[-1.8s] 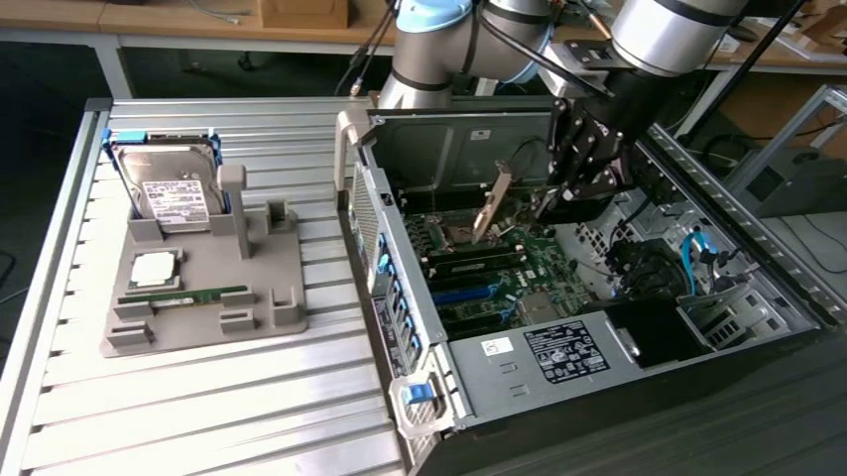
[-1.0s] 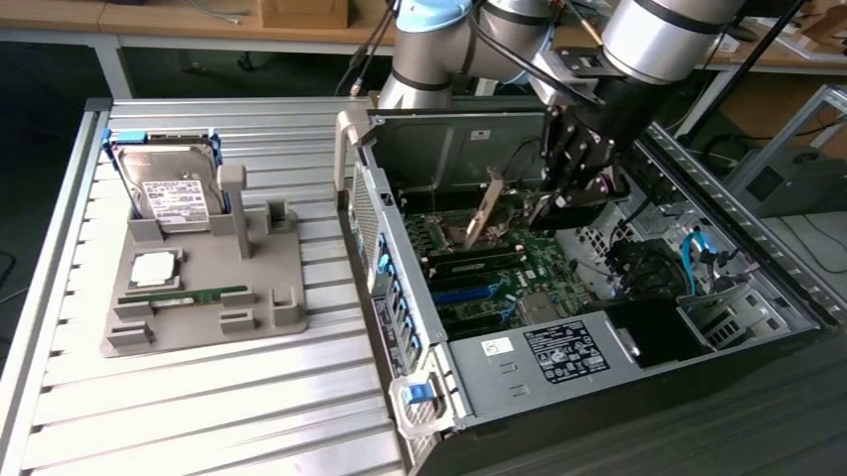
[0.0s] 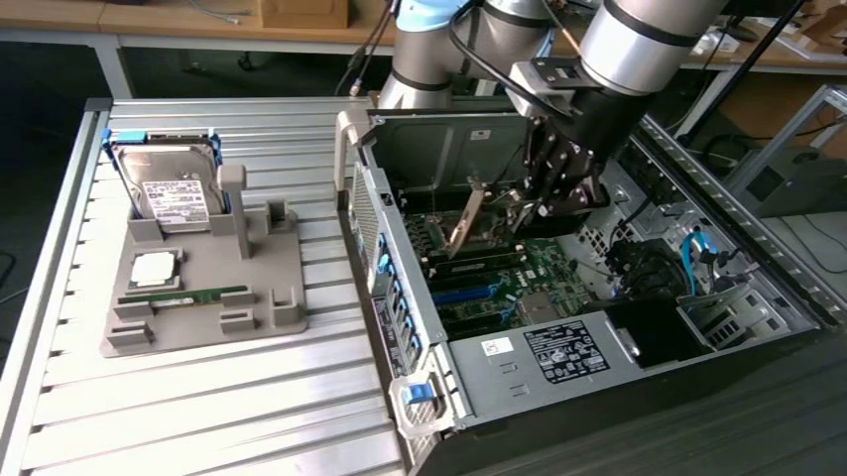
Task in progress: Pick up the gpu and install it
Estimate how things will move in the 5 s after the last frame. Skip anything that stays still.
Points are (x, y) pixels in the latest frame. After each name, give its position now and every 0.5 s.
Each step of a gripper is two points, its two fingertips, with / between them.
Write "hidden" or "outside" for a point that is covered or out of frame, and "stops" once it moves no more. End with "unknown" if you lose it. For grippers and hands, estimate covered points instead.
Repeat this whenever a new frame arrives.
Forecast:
graphics card with metal bracket: (527, 214) (522, 216) (518, 219) (513, 223) (510, 226) (506, 229) (503, 234) (499, 239) (496, 242) (492, 245) (487, 249)
gripper: (527, 208)/(533, 220) (520, 211)/(526, 223) (516, 214)/(522, 226) (513, 219)/(518, 231) (511, 222)/(516, 234) (508, 226)/(513, 238) (503, 232)/(509, 244) (501, 236)/(506, 247) (498, 239)/(503, 251) (494, 242)/(499, 254) (489, 245)/(494, 257)

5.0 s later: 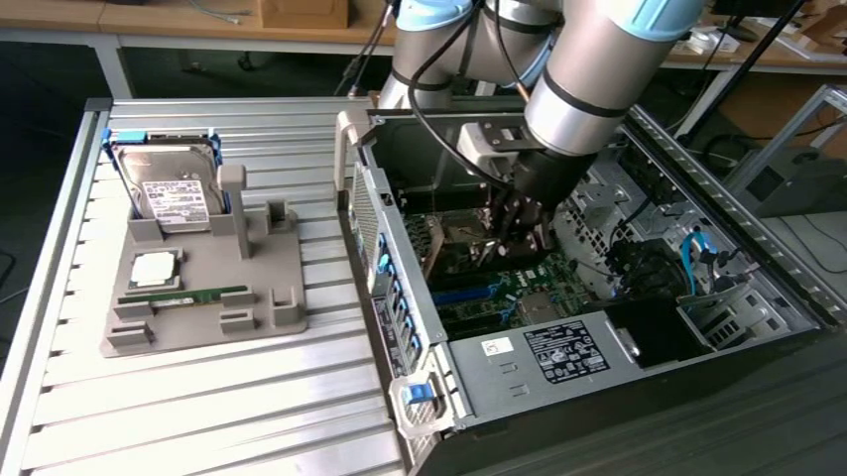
graphics card with metal bracket: (487, 249) (484, 251) (480, 253) (478, 255) (474, 258) (471, 260) stops
gripper: (489, 245)/(494, 257) (484, 247)/(489, 259) (481, 250)/(485, 262) (477, 254)/(482, 266) (475, 256)/(480, 268) (471, 258)/(476, 270) (467, 260)/(471, 272) (463, 262)/(467, 274) (459, 263)/(463, 276) (459, 262)/(464, 274) (465, 258)/(469, 270)

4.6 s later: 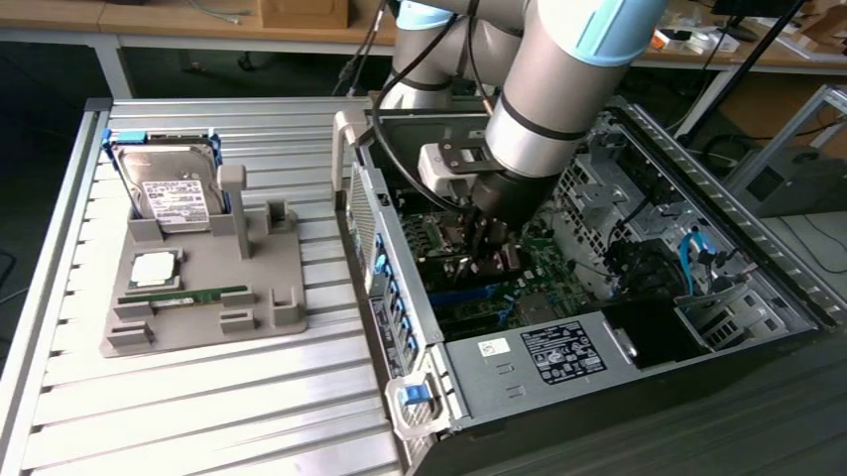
graphics card with metal bracket: (464, 264) (469, 262) (473, 260) (477, 257) (480, 255) (480, 256) (480, 258) (478, 260) (476, 262) stops
gripper: (460, 261)/(465, 274) (466, 256)/(470, 269) (476, 253)/(481, 265) (482, 252)/(486, 264) (478, 252)/(483, 265) (476, 253)/(481, 265) (478, 256)/(482, 269) (474, 257)/(478, 270) (472, 260)/(477, 272) stops

